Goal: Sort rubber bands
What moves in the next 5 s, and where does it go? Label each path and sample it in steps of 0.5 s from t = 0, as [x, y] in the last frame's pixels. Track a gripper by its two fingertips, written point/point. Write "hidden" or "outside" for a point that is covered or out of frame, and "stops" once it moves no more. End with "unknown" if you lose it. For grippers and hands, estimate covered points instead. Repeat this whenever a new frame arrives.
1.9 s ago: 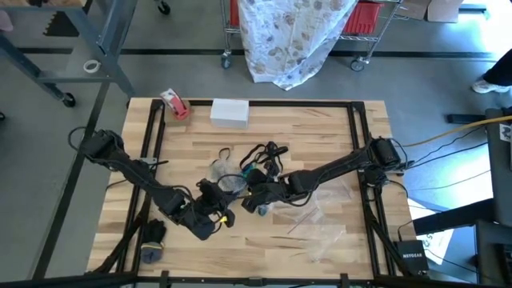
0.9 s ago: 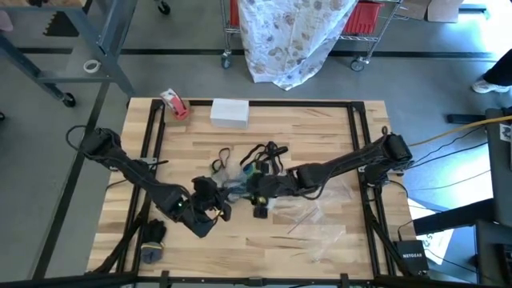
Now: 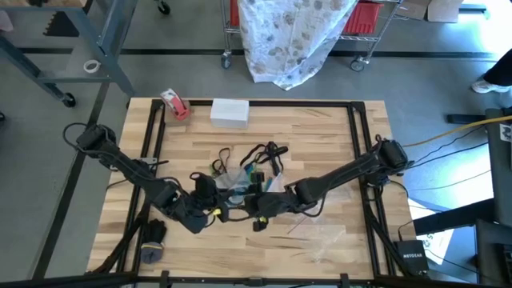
blue rubber band: [236, 196] [233, 194] [232, 197] [233, 197] [235, 196] [235, 197] [237, 198] [235, 194] [234, 194] [232, 194] [225, 190]
robot's left gripper: [234, 191]/[234, 191] [233, 194]/[233, 194] [233, 197]/[233, 197] [233, 193]/[233, 193] [233, 183]/[233, 183] [236, 188]/[236, 188] [234, 192]/[234, 192] [235, 191]/[235, 191] [235, 181]/[235, 181] [234, 181]/[234, 181] [218, 180]/[218, 180]
robot's right gripper: [238, 205]/[237, 195] [237, 192]/[239, 182] [242, 204]/[241, 194] [246, 200]/[246, 199] [238, 207]/[238, 207] [236, 211]/[236, 211] [240, 207]/[240, 206] [238, 205]/[238, 196] [231, 210]/[231, 209] [229, 215]/[229, 213] [245, 210]/[244, 200]

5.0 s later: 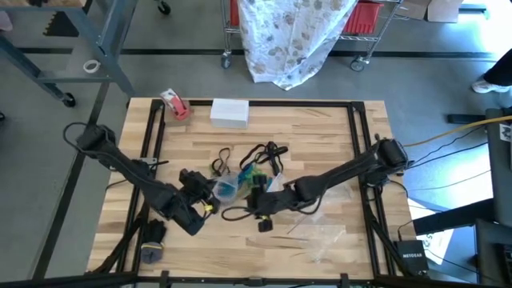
clear zip bag: [226, 187] [228, 187] [229, 187] [230, 187] [233, 188] [234, 190] [235, 190] [235, 190] [230, 189] [208, 184] [205, 187]
blue rubber band: [225, 190] [226, 190] [227, 189] [229, 189] [232, 192] [233, 194] [234, 196] [234, 195] [229, 193] [208, 185] [206, 189]
robot's left gripper: [218, 180]/[218, 180] [216, 180]/[216, 180] [216, 180]/[216, 180] [221, 183]/[221, 183] [226, 187]/[226, 187] [227, 189]/[227, 189] [230, 192]/[230, 192] [228, 189]/[228, 189] [227, 191]/[227, 191] [198, 182]/[198, 182] [199, 185]/[199, 185]
robot's right gripper: [245, 210]/[244, 200] [261, 219]/[258, 210] [262, 212]/[261, 211] [252, 210]/[252, 210] [236, 211]/[236, 210] [229, 203]/[229, 203] [232, 205]/[232, 203] [239, 203]/[236, 190] [252, 199]/[250, 187] [248, 198]/[247, 187] [244, 202]/[242, 193]

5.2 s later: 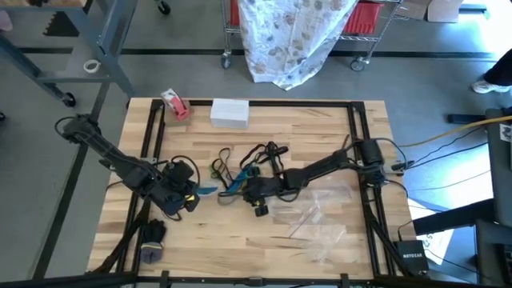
blue rubber band: [242, 178] [242, 184] [247, 203] [254, 207] [254, 211] [255, 211] [254, 211] [253, 212] [255, 214] [257, 216] [257, 220]
robot's right gripper: [244, 199]/[242, 190] [244, 193]/[244, 193] [251, 192]/[251, 191] [264, 202]/[264, 195] [264, 210]/[261, 201] [263, 217]/[260, 204] [263, 210]/[259, 197] [262, 210]/[258, 198] [263, 212]/[259, 200] [268, 221]/[263, 210] [270, 226]/[264, 214]

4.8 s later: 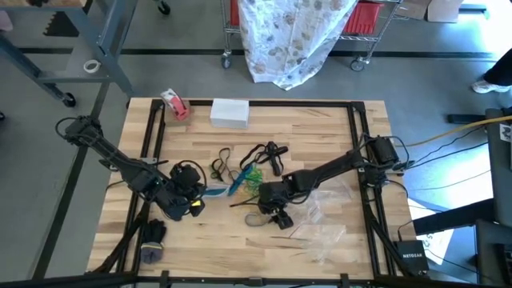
clear zip bag: [214, 190] [214, 190] [214, 190] [215, 190] [218, 193] [229, 202] stops
blue rubber band: [214, 193] [214, 192] [214, 192] [215, 192] [218, 194] [229, 204] stops
blue rubber band: [258, 219] [257, 220] [257, 221] [256, 219] [247, 214] [228, 214] [227, 213] [253, 227] [258, 221] stops
robot's left gripper: [207, 187]/[207, 187] [207, 186]/[207, 186] [207, 186]/[207, 186] [207, 186]/[207, 186] [212, 190]/[212, 190] [228, 202]/[228, 202] [231, 207]/[231, 207] [219, 200]/[219, 200] stops
robot's right gripper: [269, 223]/[263, 212] [268, 221]/[263, 209] [264, 217]/[263, 215] [264, 216]/[264, 216] [258, 214]/[258, 214] [233, 221]/[233, 221] [234, 222]/[234, 222] [264, 221]/[264, 221] [267, 223]/[267, 217] [265, 227]/[264, 217] [262, 223]/[262, 222]

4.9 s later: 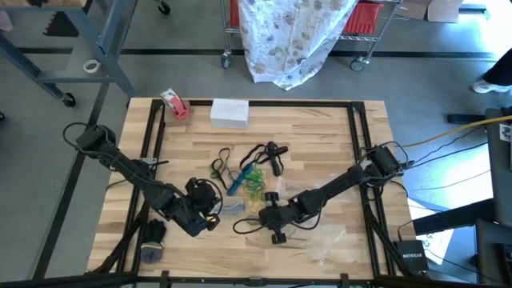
clear zip bag: [229, 206] [230, 206] [231, 206] [232, 206] [231, 204] [230, 202] [230, 197] [230, 189] [232, 188] stops
blue rubber band: [227, 207] [228, 207] [230, 208] [232, 209] [231, 207] [229, 205] [229, 200] [229, 193] [231, 192] stops
blue rubber band: [258, 221] [258, 221] [246, 213] [234, 205] [226, 201] [227, 203] [229, 200] [231, 192] [233, 190] stops
robot's left gripper: [221, 199]/[221, 199] [222, 200]/[222, 200] [222, 201]/[222, 201] [227, 204]/[227, 204] [232, 202]/[232, 202] [235, 202]/[235, 202] [230, 201]/[230, 201] [232, 191]/[232, 191] stops
robot's right gripper: [262, 224]/[261, 220] [262, 223]/[262, 221] [263, 219]/[263, 219] [243, 211]/[243, 211] [228, 207]/[228, 207] [230, 208]/[230, 208] [241, 201]/[241, 201] [242, 200]/[242, 200] [235, 192]/[236, 190] [242, 209]/[241, 197] [241, 204]/[240, 195]

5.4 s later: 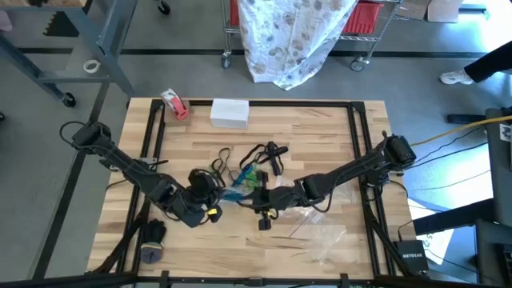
clear zip bag: [232, 193] [216, 193] [216, 193] [216, 194] [216, 194] [218, 197] [219, 202] stops
blue rubber band: [231, 196] [216, 194] [216, 195] [216, 196] [216, 196] [218, 199] [220, 204] stops
blue rubber band: [233, 195] [218, 195] [218, 196] [218, 196] [219, 197] [221, 199] [222, 204] stops
green rubber band: [254, 175] [254, 175] hidden hidden hidden [252, 189] [251, 203] [249, 216] stops
robot's left gripper: [226, 189]/[226, 189] [212, 189]/[212, 189] [210, 191]/[210, 191] [210, 191]/[210, 191] [210, 191]/[210, 191] [212, 193]/[212, 193] [216, 200]/[216, 200] stops
robot's right gripper: [240, 204]/[240, 200] [252, 194]/[253, 182] [248, 186]/[250, 176] [248, 186]/[249, 175] [248, 179]/[248, 179] [252, 187]/[252, 187] [259, 198]/[259, 198] [255, 227]/[255, 226] [255, 228]/[253, 218] [255, 222]/[254, 214] [256, 220]/[256, 218]

